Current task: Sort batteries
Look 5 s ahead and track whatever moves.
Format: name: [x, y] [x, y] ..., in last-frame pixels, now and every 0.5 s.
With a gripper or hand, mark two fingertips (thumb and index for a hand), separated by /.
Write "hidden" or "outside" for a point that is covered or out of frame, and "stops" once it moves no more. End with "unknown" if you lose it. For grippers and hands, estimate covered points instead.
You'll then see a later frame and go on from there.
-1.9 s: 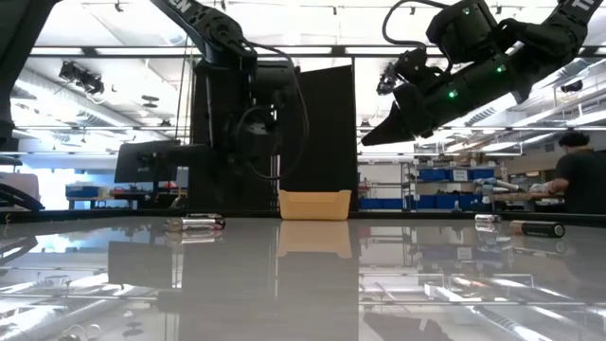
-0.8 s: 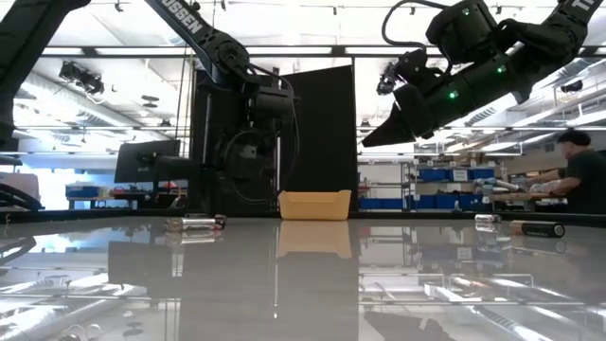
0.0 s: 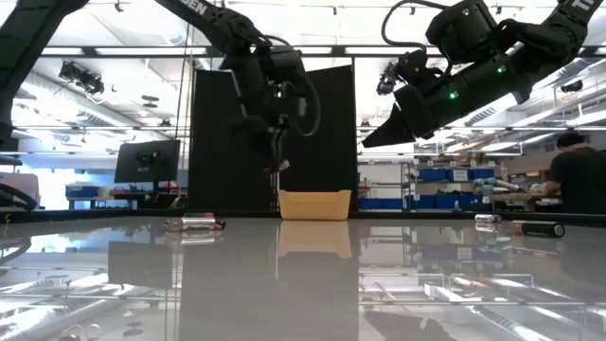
black and silver battery: [276, 168] [311, 188] hidden hidden hidden hidden hidden hidden hidden hidden hidden
human hand: outside outside [95, 36]/[140, 87] [142, 24]/[170, 51] [189, 11]/[201, 15] outside outside outside outside outside outside
robot's left gripper: [277, 171]/[275, 171] [310, 186]/[309, 187] [308, 203]/[308, 203] [310, 201]/[309, 202] [318, 171]/[318, 171] [344, 142]/[344, 142] [356, 124]/[356, 124] [300, 101]/[300, 101] [264, 125]/[264, 125] [253, 143]/[253, 143] [227, 172]/[228, 172]
robot's right gripper: [365, 144]/[365, 144] [365, 144]/[365, 144] [365, 145]/[365, 145] [365, 145]/[365, 145] [365, 145]/[365, 145] [362, 138]/[362, 138] [369, 139]/[369, 139] [370, 140]/[371, 140] [364, 129]/[364, 129] [360, 131]/[360, 131] [358, 128]/[358, 128]

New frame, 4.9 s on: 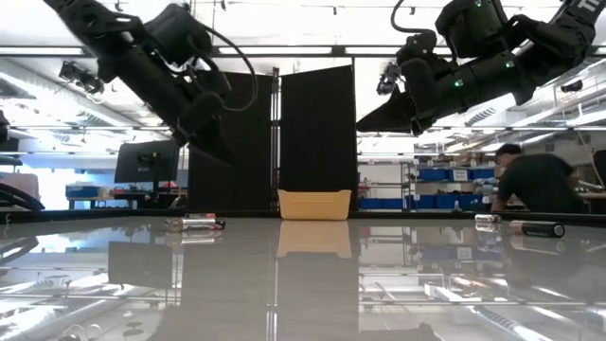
red-tipped battery: [200, 217] [200, 217] [200, 217] [200, 217] [268, 127] [311, 69] [335, 56] [343, 60] [353, 61] [400, 65] [513, 73]
robot's left gripper: [236, 166]/[236, 166] [207, 190]/[211, 190] [199, 219]/[206, 221] [198, 227]/[199, 228] [288, 128]/[288, 126] [310, 63]/[310, 60] [338, 61]/[338, 58] [348, 58]/[347, 55] [348, 63]/[348, 54] [339, 98]/[342, 93] [334, 108]/[336, 105]
robot's right gripper: [357, 127]/[358, 127] [359, 133]/[360, 133] [362, 139]/[362, 140] [364, 143]/[365, 143] [351, 124]/[351, 124] [339, 57]/[340, 64] [333, 35]/[335, 48] [334, 39]/[335, 44] [337, 33]/[338, 38] [365, 53]/[366, 58] [512, 72]/[512, 80]

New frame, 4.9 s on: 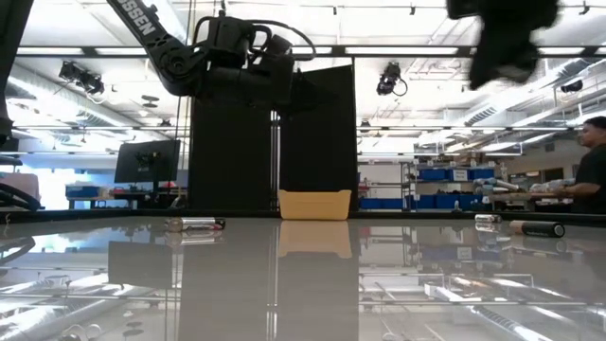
robot's left gripper: [335, 103]/[338, 100] [330, 121]/[333, 119] [330, 121]/[333, 119] [330, 122]/[333, 120] [330, 122]/[333, 120] [330, 122]/[333, 120] [326, 105]/[328, 103] [300, 104]/[301, 102] [297, 103]/[298, 102] [297, 104]/[298, 102] [296, 117]/[295, 116]
robot's right gripper: [471, 82]/[472, 88] outside outside outside outside outside [572, 107]/[585, 110] [480, 149]/[492, 146] [482, 193]/[495, 190] [492, 213]/[505, 211] [488, 211]/[499, 208]

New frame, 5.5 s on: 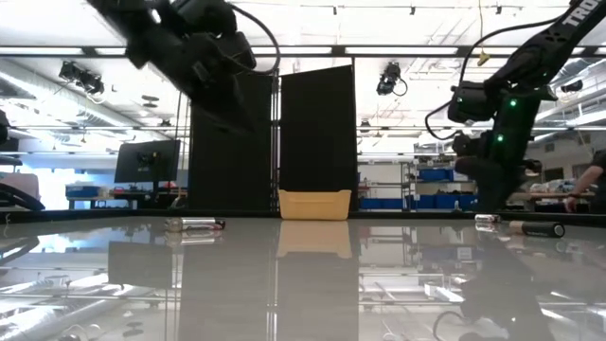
silver battery: [203, 224] [203, 224] [203, 224] [215, 211] [247, 180] [280, 156] [305, 167] [297, 181] [272, 149] [157, 100] hidden
robot's left gripper: [262, 137]/[261, 137] [214, 178]/[214, 175] [216, 213]/[219, 209] [216, 232]/[220, 232] [221, 228]/[222, 228] [289, 145]/[290, 145] [316, 168]/[316, 168] [307, 174]/[307, 174] [291, 157]/[292, 156] [179, 114]/[177, 112] outside
robot's right gripper: [483, 211]/[493, 209] [461, 199]/[469, 198] [450, 188]/[457, 188] [442, 183]/[450, 184] [433, 178]/[440, 178] [422, 155]/[428, 157] [407, 133]/[407, 133] [404, 126]/[404, 127] [403, 131]/[403, 132] [372, 120]/[372, 120] [348, 125]/[348, 126]

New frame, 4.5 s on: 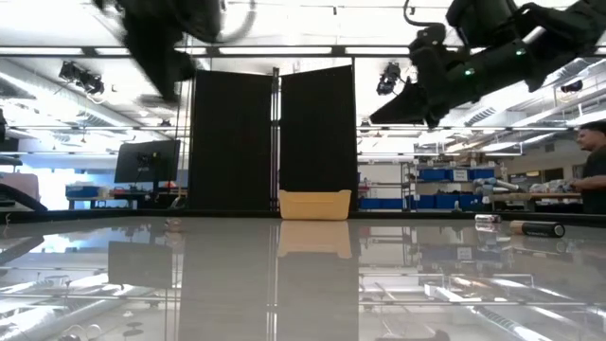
robot's left gripper: [179, 114]/[177, 112] outside outside outside outside outside [145, 117]/[145, 117] [266, 140]/[266, 139] [313, 132]/[313, 132] [314, 135]/[314, 135] [313, 139]/[313, 139]
robot's right gripper: [372, 120]/[372, 120] [348, 125]/[348, 126] [346, 123]/[347, 123] [346, 122]/[346, 123] [347, 123]/[347, 123] [347, 124]/[348, 125] [348, 124]/[348, 124] [402, 176]/[403, 176] [505, 183]/[511, 185] [532, 200]/[547, 203] [545, 236]/[558, 235]

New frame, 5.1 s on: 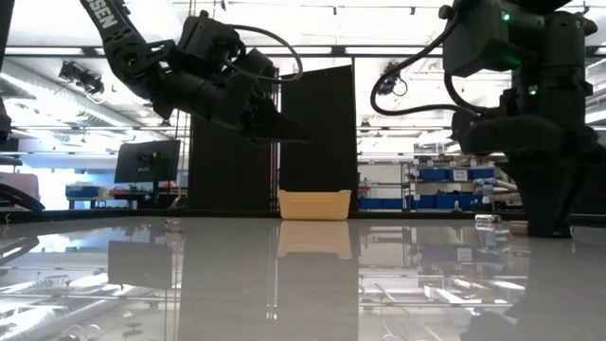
black and copper battery: [541, 229] [506, 225] [446, 212] [386, 198] [327, 185] [329, 191] hidden hidden hidden hidden hidden
robot's left gripper: [313, 140]/[313, 139] [285, 128]/[285, 128] [280, 129]/[280, 129] stops
robot's right gripper: [547, 239]/[557, 238] [511, 230]/[514, 229] [377, 164]/[379, 164] [332, 166]/[333, 166] [329, 187]/[330, 186] [329, 197]/[330, 196] [330, 209]/[331, 208] [330, 209]/[331, 207] [330, 195]/[332, 193] [382, 151]/[387, 152] [461, 189]/[469, 189]

